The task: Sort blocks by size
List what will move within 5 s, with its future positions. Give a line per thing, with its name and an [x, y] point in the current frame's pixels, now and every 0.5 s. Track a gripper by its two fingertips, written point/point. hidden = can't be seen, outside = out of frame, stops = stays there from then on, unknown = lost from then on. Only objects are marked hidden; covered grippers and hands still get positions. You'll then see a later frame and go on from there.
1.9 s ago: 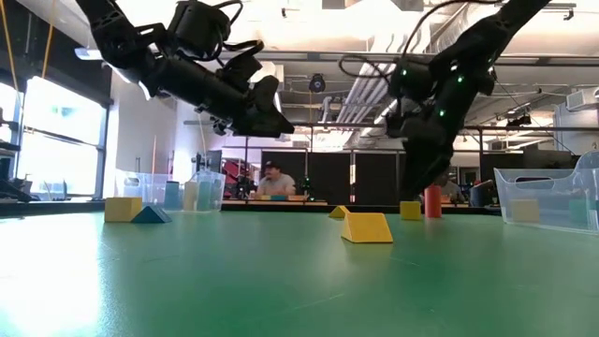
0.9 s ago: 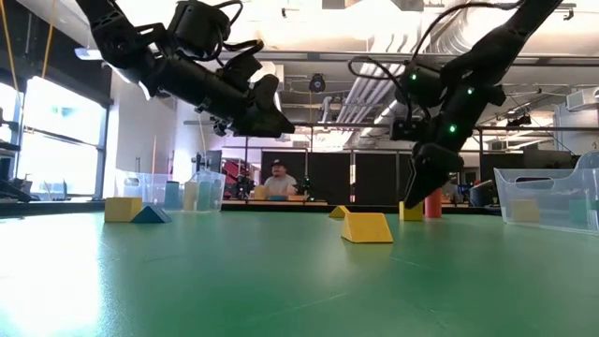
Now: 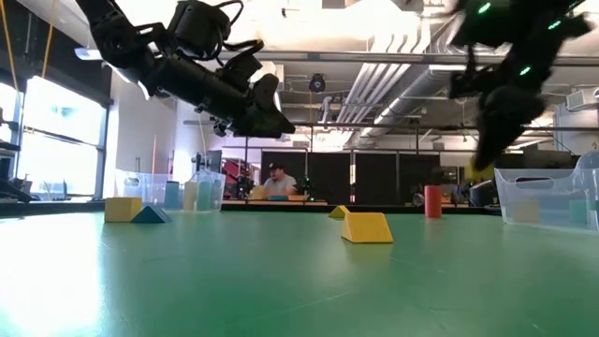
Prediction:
yellow cube: [479, 169] [517, 176] [555, 182] [562, 188] [570, 212] stops
robot's left gripper: [282, 135]/[294, 131] [283, 133]/[295, 128] [284, 132]/[295, 128] [284, 133]/[295, 128] [283, 133]/[295, 129] [283, 133]/[295, 129] [283, 133]/[295, 129] [284, 133]/[295, 129] [285, 132]/[297, 127] [296, 112]/[305, 100] [291, 105]/[301, 94]
robot's right gripper: [478, 168]/[476, 168] [554, 166]/[560, 166] [558, 185]/[567, 182] [553, 184]/[562, 181] [546, 184]/[556, 180] [533, 180]/[540, 174] [514, 155]/[522, 154] [456, 114]/[461, 118] [416, 99]/[418, 104] [354, 149]/[358, 157] [358, 229]/[349, 233]

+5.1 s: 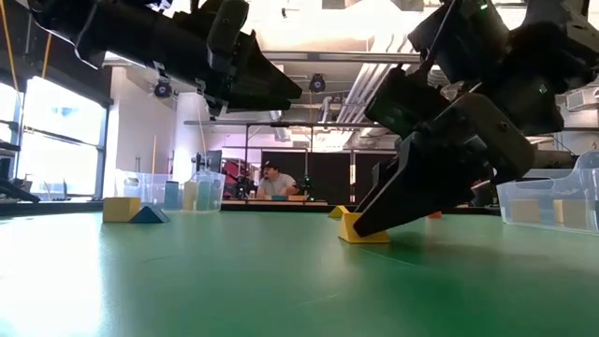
yellow triangular block: [363, 227] [384, 225] [384, 225] [400, 223] [414, 215] [421, 203] hidden hidden hidden hidden hidden
robot's left gripper: [291, 105]/[301, 94] [291, 105]/[301, 94] [291, 105]/[301, 94] [292, 116]/[301, 106] [292, 122]/[303, 113] [292, 122]/[302, 113] [293, 121]/[303, 111] [294, 119]/[304, 110] [296, 113]/[306, 102] [300, 104]/[311, 92] [301, 104]/[311, 91]
robot's right gripper: [357, 233]/[347, 235] [389, 191]/[388, 189] [367, 192]/[380, 201] [377, 221]/[392, 216] [408, 237]/[420, 231] [495, 131]/[486, 138] outside outside outside outside [428, 149]/[429, 150]

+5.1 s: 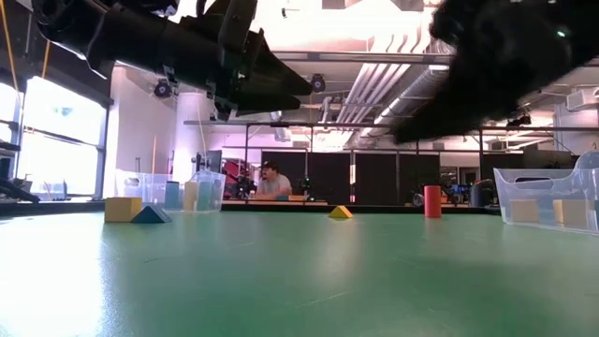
robot's left gripper: [301, 104]/[311, 91] [278, 95]/[281, 83] [114, 118]/[106, 101] outside outside outside outside outside outside outside outside
robot's right gripper: [392, 134]/[392, 141] [341, 104]/[342, 116] [332, 151]/[335, 160] [326, 143]/[329, 153] [327, 143]/[329, 153] [323, 131]/[325, 141] [323, 132]/[325, 141] stops

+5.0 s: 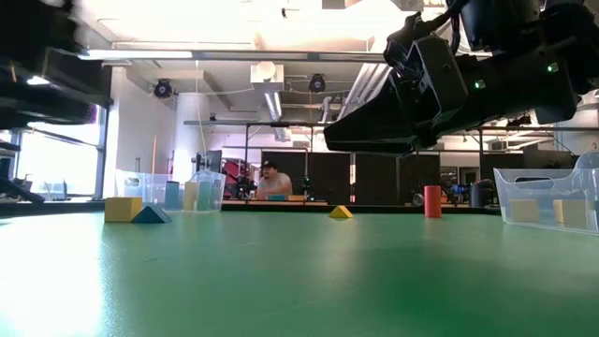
tall yellow block: hidden hidden hidden hidden hidden hidden hidden hidden hidden [134, 138] [144, 150]
robot's left gripper: outside outside outside outside outside outside outside outside outside [90, 104]/[80, 102] [175, 137]/[176, 138]
robot's right gripper: [325, 136]/[327, 145] [332, 115]/[331, 125] [329, 117]/[329, 126] [328, 118]/[329, 127] [329, 118]/[329, 127] [329, 119]/[329, 127] [329, 119]/[329, 127] [330, 123]/[330, 130] [330, 123]/[330, 130] [330, 123]/[330, 131] [333, 132]/[333, 141]

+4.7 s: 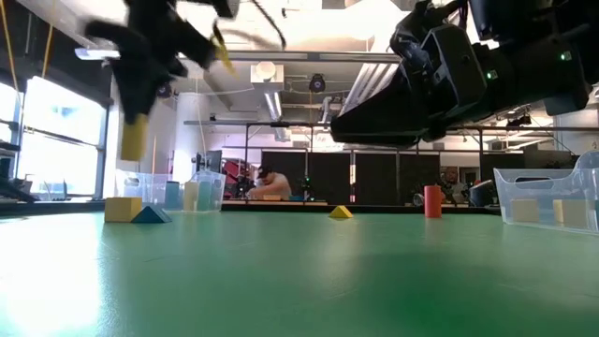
tall yellow block: [134, 138] [151, 158] [168, 179] [182, 196] stops
blue triangular block: [151, 215] [151, 215] [151, 215] [151, 215] [151, 215] [151, 215] [151, 215] [151, 215] [151, 215] [216, 165] [271, 117]
robot's left gripper: [141, 122]/[136, 121] [177, 152]/[180, 153] [168, 175]/[174, 176] [169, 174]/[177, 175] [193, 127]/[200, 126] [216, 99]/[216, 93] [212, 90]/[211, 80] [175, 159]/[165, 160] [158, 206]/[144, 215] [159, 220]/[153, 224] [282, 100]/[280, 89]
robot's right gripper: [331, 128]/[332, 137] [333, 132]/[334, 142] [332, 134]/[333, 144] [332, 134]/[333, 145] [332, 133]/[334, 145] [341, 113]/[345, 122] [385, 42]/[386, 55] [382, 47]/[384, 60] [381, 50]/[383, 63] [383, 61]/[385, 73] [360, 135]/[347, 126]

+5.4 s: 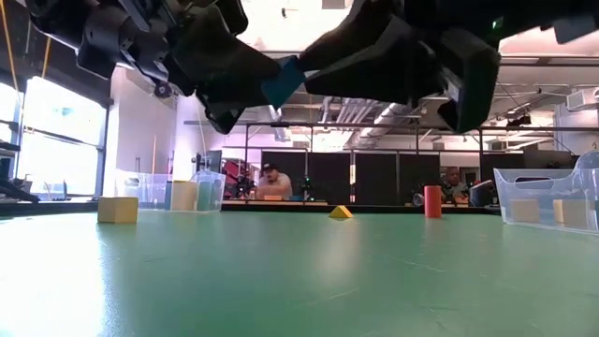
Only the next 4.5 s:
blue triangular block: [282, 81] [287, 115] [284, 113] [280, 110] [285, 122] [316, 145] hidden hidden hidden hidden
robot's left gripper: [286, 96]/[282, 83] [287, 128]/[284, 116] [293, 111]/[289, 98] [292, 114]/[287, 99] [302, 116]/[299, 92] [272, 164]/[265, 147] [276, 160]/[271, 145] [281, 154]/[276, 141] [284, 149]/[279, 136] [284, 150]/[279, 136]
robot's right gripper: [303, 86]/[296, 67] [302, 84]/[293, 64] [296, 112]/[285, 95] [293, 109]/[290, 105] [301, 113]/[301, 113] [324, 150]/[324, 150] [470, 83]/[470, 83] outside outside outside

